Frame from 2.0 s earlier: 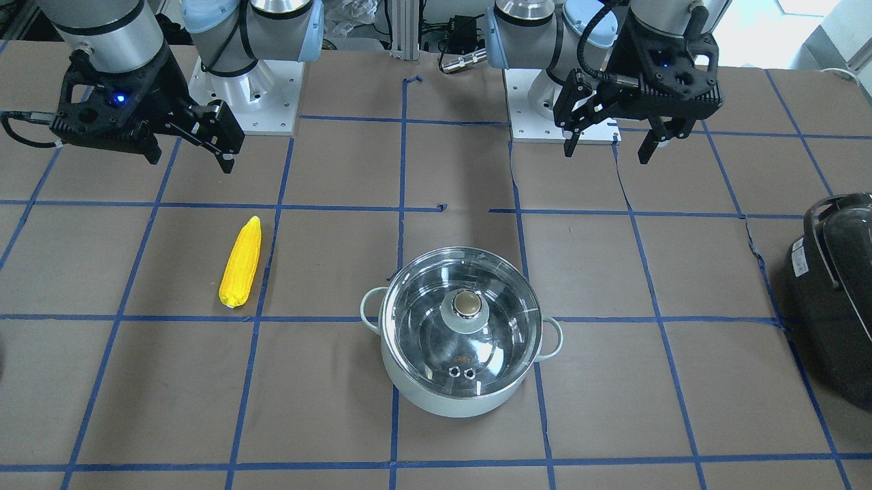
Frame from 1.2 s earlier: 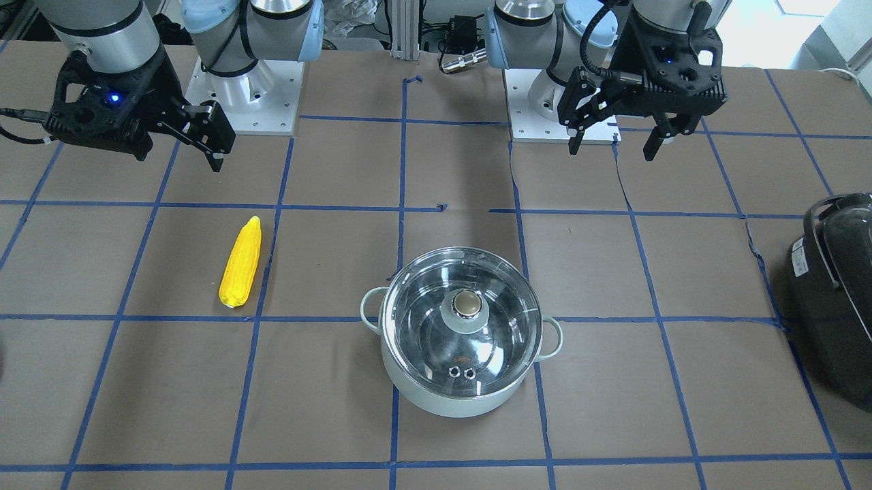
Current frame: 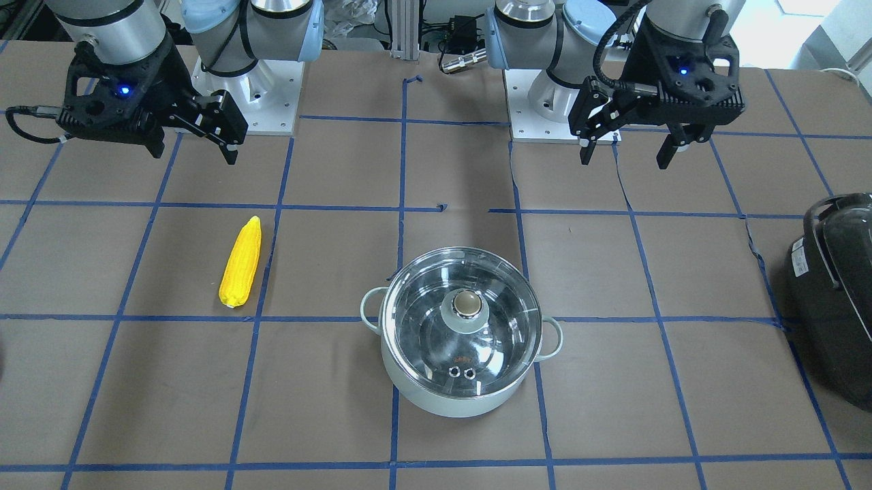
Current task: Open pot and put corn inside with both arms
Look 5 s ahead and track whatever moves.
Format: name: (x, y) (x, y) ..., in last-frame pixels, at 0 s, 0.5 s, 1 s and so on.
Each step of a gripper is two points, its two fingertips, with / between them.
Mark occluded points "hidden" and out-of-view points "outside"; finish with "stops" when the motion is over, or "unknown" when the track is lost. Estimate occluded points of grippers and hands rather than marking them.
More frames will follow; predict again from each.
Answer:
robot's left gripper: (656, 165)/(585, 161) (665, 171)/(593, 167) (662, 178)/(590, 173) (660, 178)/(588, 173) (658, 177)/(586, 173) (658, 175)/(586, 170) (657, 176)/(586, 170) (659, 176)/(586, 171) (641, 203)/(569, 199) (557, 276)/(489, 270) (501, 307)/(439, 304)
robot's right gripper: (231, 159)/(163, 153) (232, 159)/(164, 153) (232, 159)/(165, 152) (224, 160)/(155, 152) (223, 161)/(154, 152) (229, 160)/(161, 153) (237, 160)/(170, 154) (236, 160)/(169, 154) (234, 173)/(168, 166) (238, 228)/(177, 220) (249, 253)/(197, 244)

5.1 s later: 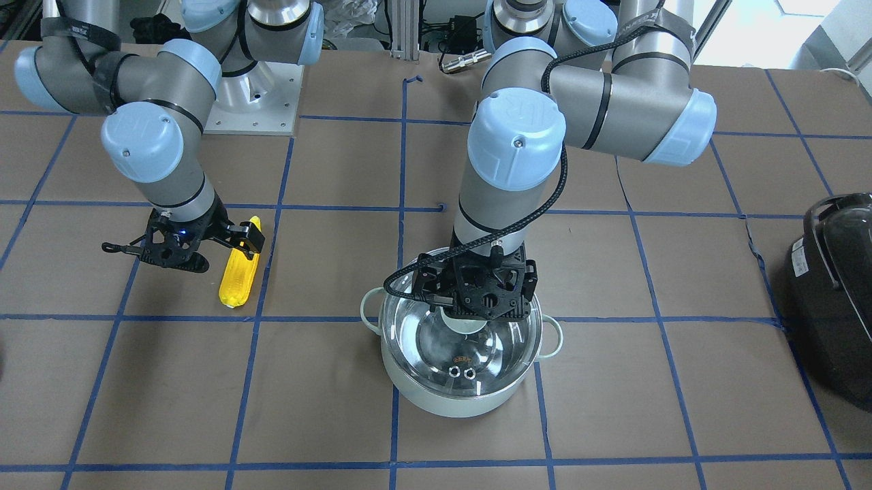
yellow corn cob: (241, 261) (241, 261) (241, 261) (225, 270) (209, 279) (196, 287) (238, 282) (307, 298) (379, 317) (451, 336) (452, 336)
glass pot lid: (462, 318) (462, 318) (462, 318) (473, 318) (485, 318) (502, 317) (613, 311) (644, 316) (664, 322) (685, 328) (680, 327)
robot's left gripper: (497, 308)/(435, 305) (491, 306)/(433, 302) (487, 308)/(437, 304) (484, 310)/(440, 306) (481, 310)/(450, 307) (521, 296)/(487, 295) (640, 294)/(605, 294) (705, 305)/(674, 303) (704, 319)/(675, 317) (706, 321)/(679, 319) (697, 323)/(670, 320)
robot's right gripper: (249, 254)/(199, 245) (260, 257)/(215, 249) (267, 261)/(222, 256) (256, 269)/(230, 266) (234, 277)/(211, 274) (211, 295)/(186, 291) (253, 291)/(228, 286) (393, 303)/(367, 302) (465, 321)/(441, 322) (478, 317)/(433, 321) (473, 309)/(409, 312)

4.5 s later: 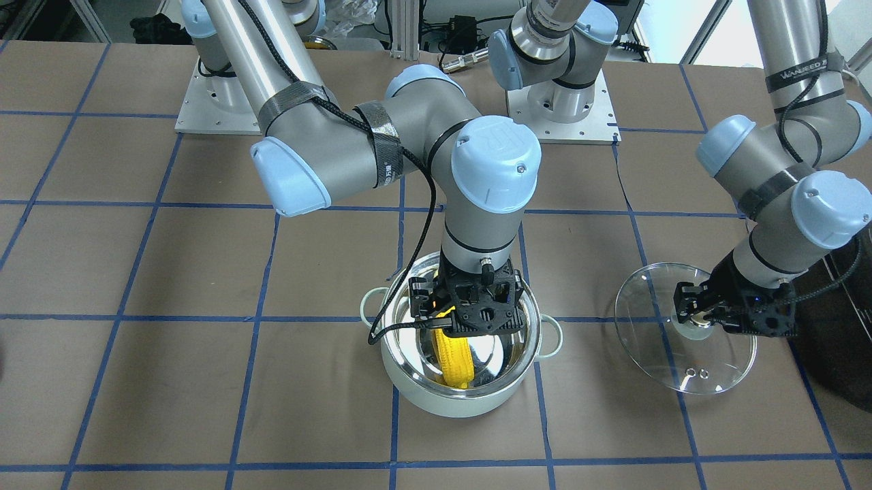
glass pot lid: (685, 328) (680, 327) (675, 326) (671, 326) stops
robot's left gripper: (706, 321)/(679, 319) (696, 323)/(670, 320) (693, 320)/(667, 317) (694, 318)/(668, 316) (693, 319)/(667, 317) (701, 318)/(661, 315) (721, 316)/(668, 312) (708, 288)/(648, 290) (647, 239)/(577, 239) (626, 187)/(553, 184) (628, 163)/(557, 160)
robot's right gripper: (479, 317)/(433, 321) (472, 308)/(408, 312) (389, 288)/(320, 283) (277, 215)/(205, 209) (249, 185)/(179, 182) (238, 176)/(168, 173) (241, 171)/(171, 168) (243, 164)/(173, 162) stops

